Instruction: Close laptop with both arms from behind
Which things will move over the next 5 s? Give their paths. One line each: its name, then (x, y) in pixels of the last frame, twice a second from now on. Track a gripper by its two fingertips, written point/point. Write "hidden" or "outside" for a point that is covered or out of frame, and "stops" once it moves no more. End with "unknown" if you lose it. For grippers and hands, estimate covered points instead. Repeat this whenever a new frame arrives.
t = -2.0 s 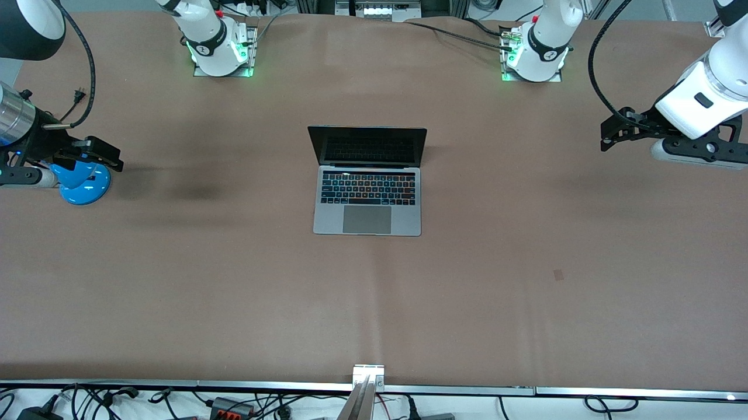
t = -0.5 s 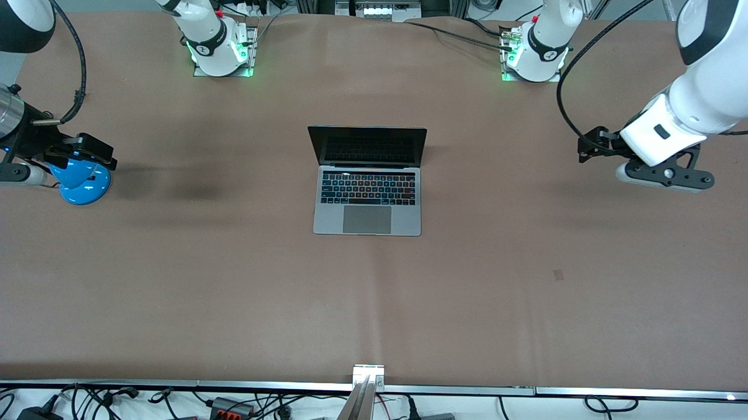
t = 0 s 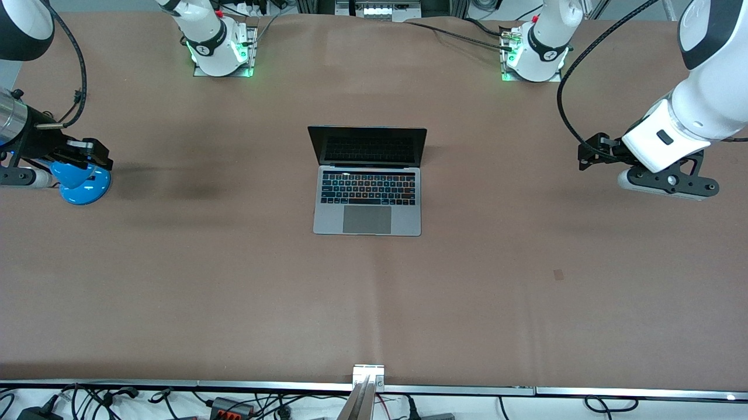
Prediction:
robot's left gripper: (581, 166)/(628, 174) (581, 167)/(627, 175) (578, 172)/(623, 179) (558, 171)/(576, 174) (478, 125)/(478, 125) (432, 100)/(432, 100) (418, 109)/(419, 110) (410, 117)/(410, 117) (404, 126)/(405, 126) (406, 133)/(406, 133) (408, 148)/(409, 148)
robot's right gripper: (86, 165)/(111, 166) (107, 162)/(107, 162) (138, 146)/(139, 146) (172, 131)/(172, 131) (207, 115)/(207, 115) (248, 94)/(249, 94) (287, 88)/(288, 88) (298, 106)/(299, 106) (308, 120)/(308, 120) (324, 121)/(324, 121) (330, 133)/(331, 133)

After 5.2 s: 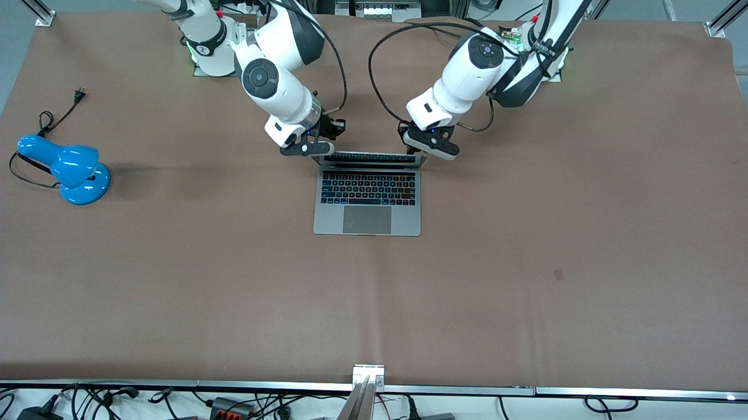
robot's left gripper: (407, 153)/(408, 153) (407, 160)/(407, 161) (410, 174)/(411, 174) (410, 191)/(411, 191) (402, 206)/(403, 206) (399, 213)/(400, 213) (398, 212)/(398, 212) (399, 215)/(400, 216) (416, 214)/(417, 214) (479, 217)/(481, 217) (538, 204)/(546, 205)
robot's right gripper: (333, 137)/(333, 137) (338, 153)/(339, 153) (340, 168)/(340, 168) (334, 177)/(335, 177) (332, 187)/(332, 187) (332, 191)/(332, 191) (332, 194)/(332, 194) (324, 205)/(324, 205) (268, 205)/(268, 205) (194, 189)/(195, 189) (126, 180)/(126, 180)

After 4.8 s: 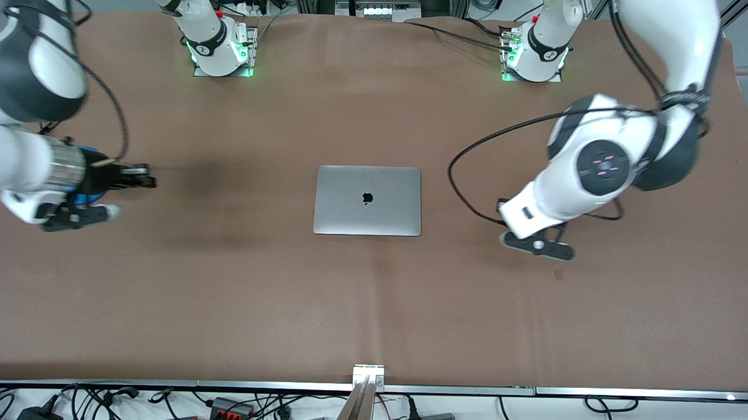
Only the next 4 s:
robot's left gripper: (513, 220)/(515, 220) (546, 194)/(569, 198) (566, 167)/(611, 174) (618, 156)/(666, 160) stops
robot's right gripper: (153, 183)/(154, 183) (122, 180)/(122, 180) (107, 182)/(126, 178) (59, 186)/(103, 179) (64, 154)/(109, 149) (54, 149)/(98, 146) stops

